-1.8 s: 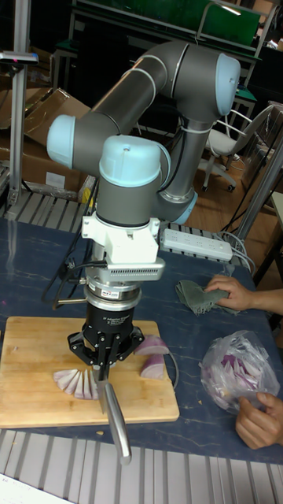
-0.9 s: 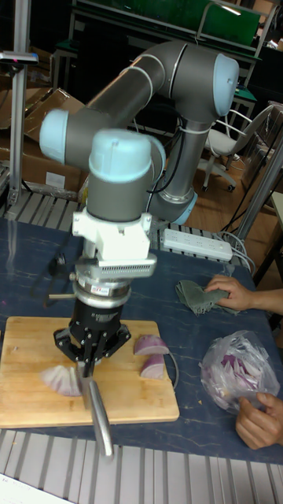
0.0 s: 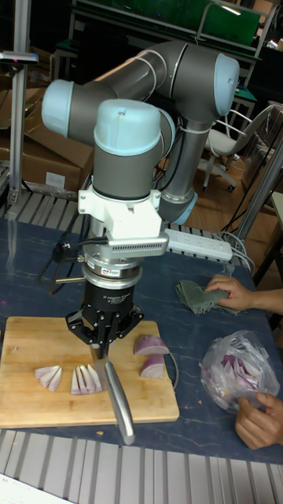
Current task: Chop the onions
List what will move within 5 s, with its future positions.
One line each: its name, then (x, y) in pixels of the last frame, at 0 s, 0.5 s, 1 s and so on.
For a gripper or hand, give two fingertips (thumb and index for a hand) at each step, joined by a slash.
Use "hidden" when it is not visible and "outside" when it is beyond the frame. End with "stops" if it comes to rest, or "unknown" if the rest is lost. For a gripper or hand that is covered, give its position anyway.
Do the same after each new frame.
steel knife: (109, 379) (110, 375) (111, 372) (109, 372) (107, 372) (108, 375) (108, 377) (103, 371) (97, 363) (89, 346) (85, 350)
sliced red onion: (73, 380) (73, 380) (73, 380) (73, 380) (73, 380) (73, 380) (73, 381) (69, 381) (63, 382) stops
black robot gripper: (100, 358)/(105, 357) (101, 358)/(106, 357) (102, 359)/(107, 357) (101, 361)/(106, 359) (100, 362)/(106, 361) (100, 365)/(105, 363) (100, 368)/(105, 366) (95, 362)/(100, 360) (89, 355)/(94, 353) (79, 333)/(85, 331) (77, 332)/(84, 332)
hand on the left: (259, 395)/(241, 399) (259, 396)/(241, 399) (259, 396)/(242, 399) (259, 396)/(242, 399) (259, 396)/(242, 399) (259, 396)/(242, 399) (259, 396)/(242, 399) (259, 396)/(242, 399) (259, 395)/(241, 399) (260, 397)/(242, 399) (260, 392)/(243, 393)

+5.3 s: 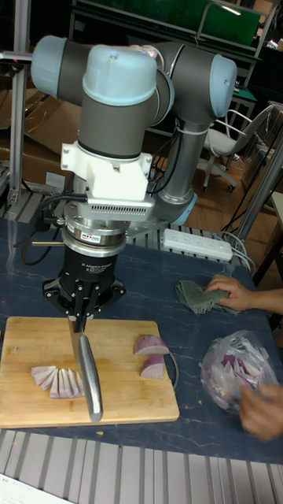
steel knife: (83, 352) (71, 356) (59, 359) (55, 360) (53, 361) (51, 362) (52, 363) (54, 363) (55, 364) hidden hidden
black robot gripper: (76, 332)/(83, 332) (65, 334)/(72, 334) (54, 336)/(61, 336) (51, 336)/(57, 337) (48, 337)/(55, 338) (46, 337)/(53, 338) (48, 338)/(55, 339) (50, 339)/(57, 340) (52, 340)/(59, 341) outside outside
hand on the left: (260, 388)/(243, 388) (172, 377)/(158, 370) (84, 366)/(72, 351) (62, 363)/(51, 346) (56, 362)/(45, 343) (50, 361)/(39, 340) (98, 344)/(84, 329) (158, 322)/(141, 315) (219, 301)/(198, 302) (221, 301)/(201, 302) (223, 301)/(205, 303)

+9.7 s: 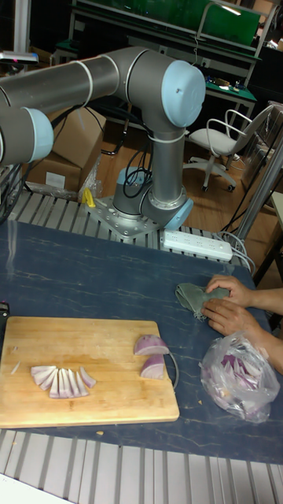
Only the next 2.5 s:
black robot gripper: outside outside (0, 350)/(1, 350) (0, 346)/(1, 346) (0, 339)/(2, 339) (0, 332)/(2, 333)
hand on the left: (223, 301)/(205, 303) (223, 301)/(205, 303) (223, 301)/(205, 303) (209, 313)/(194, 312) (185, 334)/(175, 327) (160, 355)/(157, 342)

